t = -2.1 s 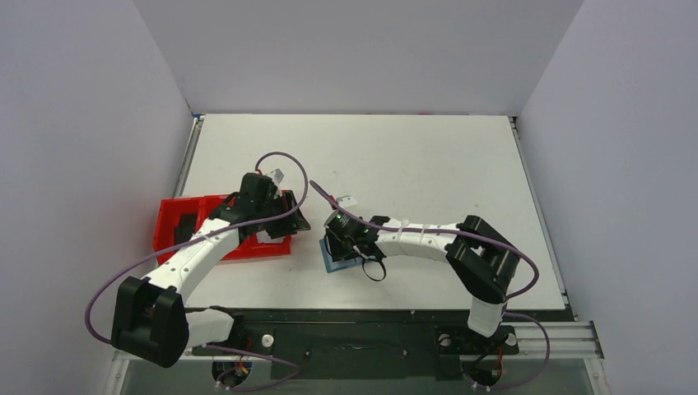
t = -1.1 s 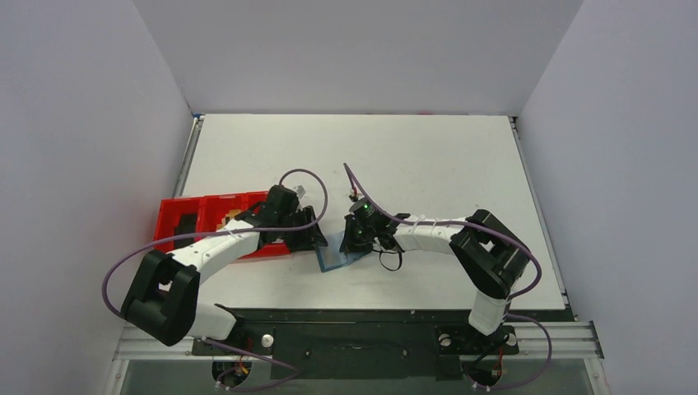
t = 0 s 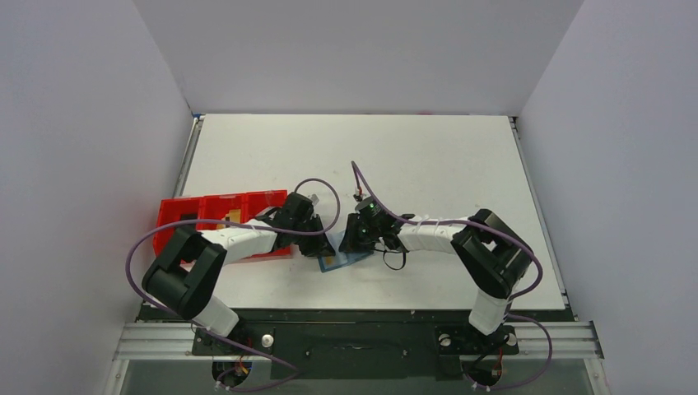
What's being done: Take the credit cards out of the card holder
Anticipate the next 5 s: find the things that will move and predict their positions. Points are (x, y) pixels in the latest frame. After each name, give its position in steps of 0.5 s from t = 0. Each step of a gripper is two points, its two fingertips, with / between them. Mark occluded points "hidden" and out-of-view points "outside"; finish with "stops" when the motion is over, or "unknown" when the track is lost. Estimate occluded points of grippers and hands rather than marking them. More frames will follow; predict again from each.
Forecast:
robot's left gripper: (335, 253)/(335, 253) (337, 251)/(337, 251) (347, 244)/(347, 244) (355, 243)/(355, 243) (358, 243)/(365, 241) (358, 242)/(367, 239) (349, 231)/(358, 229) (325, 234)/(327, 233) (324, 246)/(324, 246) (327, 246)/(327, 246) (329, 243)/(329, 243)
robot's right gripper: (340, 250)/(342, 250) (346, 239)/(352, 240) (369, 236)/(373, 236) (372, 243)/(374, 243) (372, 245)/(373, 246) (372, 237)/(374, 238) (368, 233)/(370, 234) (346, 243)/(349, 243) stops

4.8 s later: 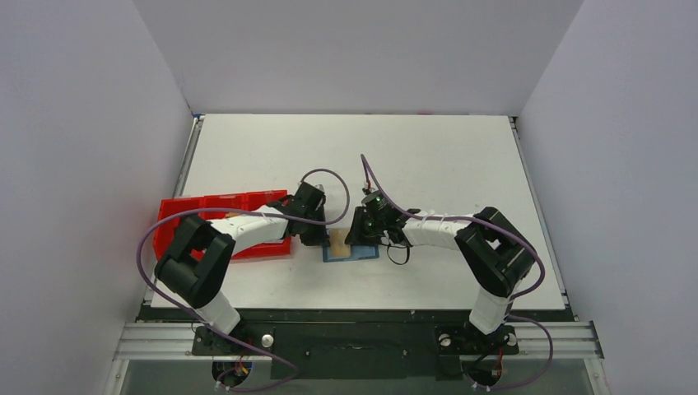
robot's right gripper: (346, 241)/(349, 242) (346, 241)/(348, 242) (350, 240)/(350, 240) (353, 239)/(353, 239) (353, 240)/(353, 240) (352, 240)/(353, 241) (354, 240)/(354, 240) (360, 239)/(360, 239) (363, 239)/(363, 239) (356, 241)/(358, 242) (354, 242)/(354, 242)

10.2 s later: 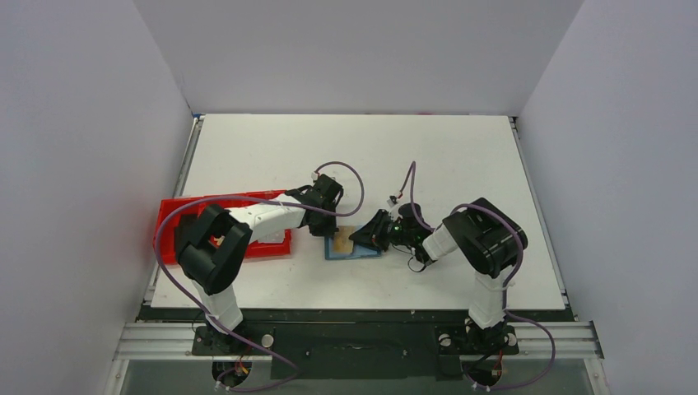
gold credit card: (342, 240) (343, 240) (344, 240) (347, 240) (349, 239) (351, 239) (352, 239) stops
robot's right gripper: (350, 238)/(351, 240) (350, 238)/(350, 238) (353, 239)/(354, 239) (357, 240)/(358, 240) (360, 241)/(360, 241) (362, 241)/(363, 241) (364, 243)/(364, 243) (364, 243)/(364, 243) (364, 243)/(364, 243) (365, 242)/(365, 242) (375, 236)/(375, 236)

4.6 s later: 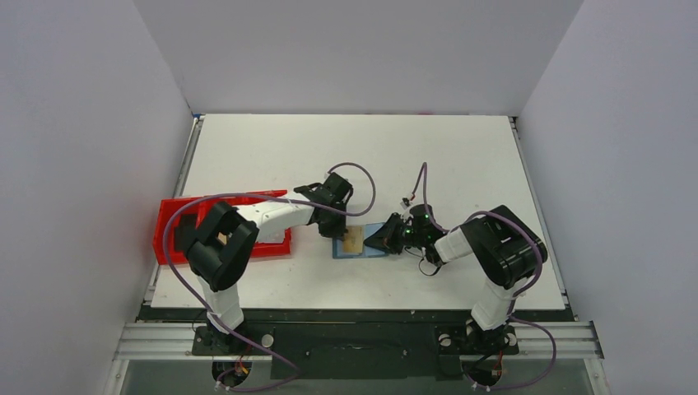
gold credit card: (353, 240) (358, 238) (358, 238) (358, 238) (359, 238) (362, 238) (365, 239) (369, 239) (374, 240) (382, 238) (390, 232)
robot's right gripper: (366, 242)/(366, 242) (375, 236)/(375, 236) (367, 239)/(370, 241) (363, 236)/(364, 237) (366, 235)/(366, 235) (371, 235)/(371, 235) (375, 237)/(375, 237) (378, 237)/(378, 237) (381, 237)/(381, 237) (390, 235)/(390, 235) (396, 228)/(396, 228)

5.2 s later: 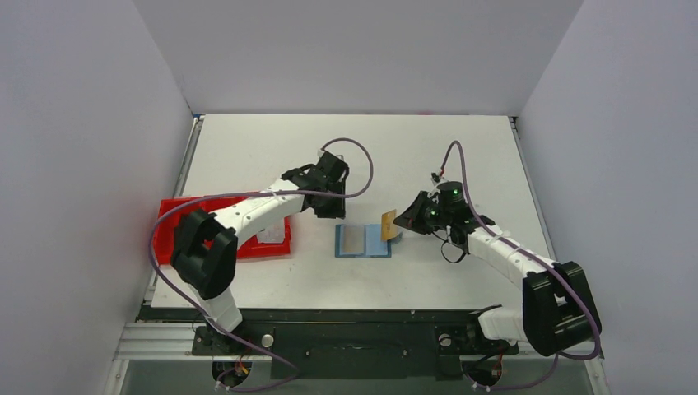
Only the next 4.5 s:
gold credit card: (389, 225) (369, 207) (346, 201) (342, 198) (326, 200) (260, 195) (227, 223) (227, 229) stops
robot's left gripper: (336, 216)/(342, 216) (332, 204)/(341, 200) (338, 201)/(344, 195) (341, 198)/(342, 197) (333, 203)/(333, 203) (253, 194)/(253, 194) (216, 215)/(216, 215) (230, 221)/(230, 221) (224, 227)/(231, 223) (211, 218)/(222, 212)
robot's right gripper: (395, 221)/(395, 221) (377, 205)/(377, 205) (354, 198)/(354, 198) (351, 195)/(351, 195) (354, 196)/(363, 202) (367, 204)/(379, 209) (370, 211)/(382, 215) (373, 215)/(385, 219) (374, 218)/(386, 221) (371, 221)/(384, 224)

